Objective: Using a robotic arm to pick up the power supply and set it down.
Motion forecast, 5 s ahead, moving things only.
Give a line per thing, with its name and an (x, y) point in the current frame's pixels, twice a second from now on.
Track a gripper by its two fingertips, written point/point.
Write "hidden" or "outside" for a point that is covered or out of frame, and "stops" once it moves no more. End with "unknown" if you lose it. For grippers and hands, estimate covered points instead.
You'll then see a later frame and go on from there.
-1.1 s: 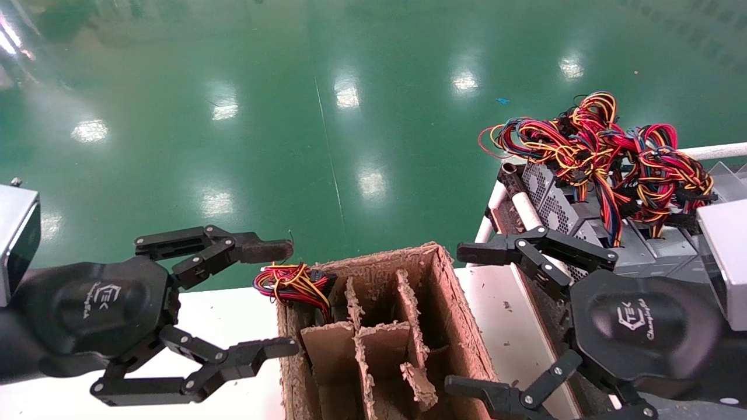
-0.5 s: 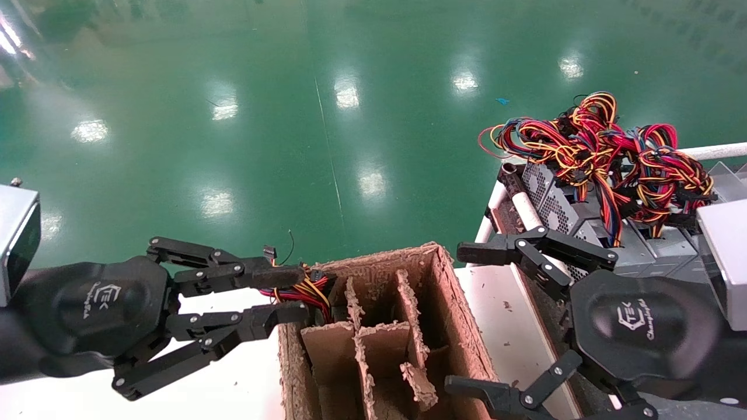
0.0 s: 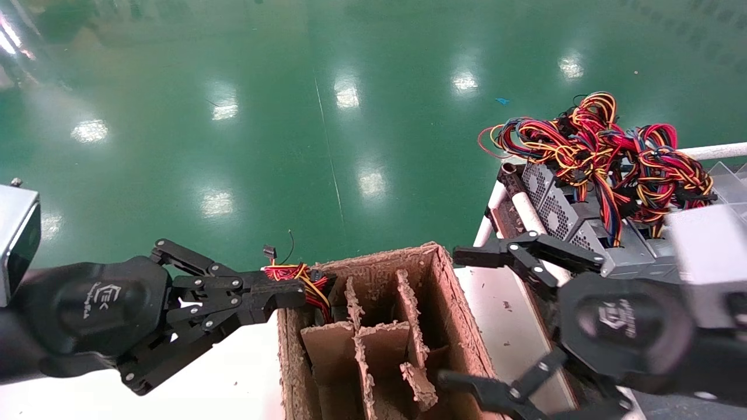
grey power supply with coloured cables: (317, 306) (317, 306) (317, 306) (319, 302) (326, 283) (334, 264) (384, 227) (493, 189) (587, 245) (682, 301) (661, 293)
robot's left gripper: (306, 299)/(306, 287) (306, 296)/(306, 289) (305, 310)/(305, 277) (296, 338)/(296, 256) (284, 360)/(286, 242) stops
robot's right gripper: (437, 371)/(447, 277) (367, 344)/(388, 279) (300, 332)/(326, 279) (284, 319)/(307, 282) (286, 301)/(297, 284) (304, 254)/(308, 249) (373, 151)/(376, 147) (536, 98)/(539, 94) (708, 156)/(710, 151) outside (716, 227)/(719, 224)

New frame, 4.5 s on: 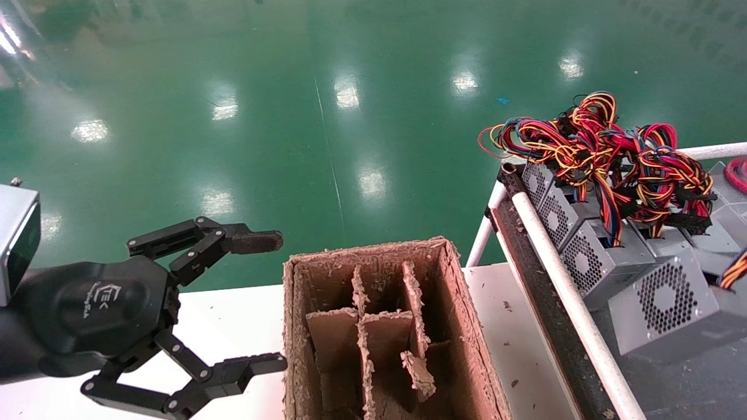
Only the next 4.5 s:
grey power supply with coloured cables: (682, 301) (661, 293) (642, 288) (628, 296) (620, 300) stops
robot's right gripper: outside (716, 227)/(719, 224) (693, 225)/(697, 220) (688, 224)/(698, 207) (632, 249)/(649, 208) (573, 285)/(587, 222) (512, 325)/(522, 244) (456, 377)/(463, 273) (446, 389)/(452, 280) (450, 384)/(456, 278)

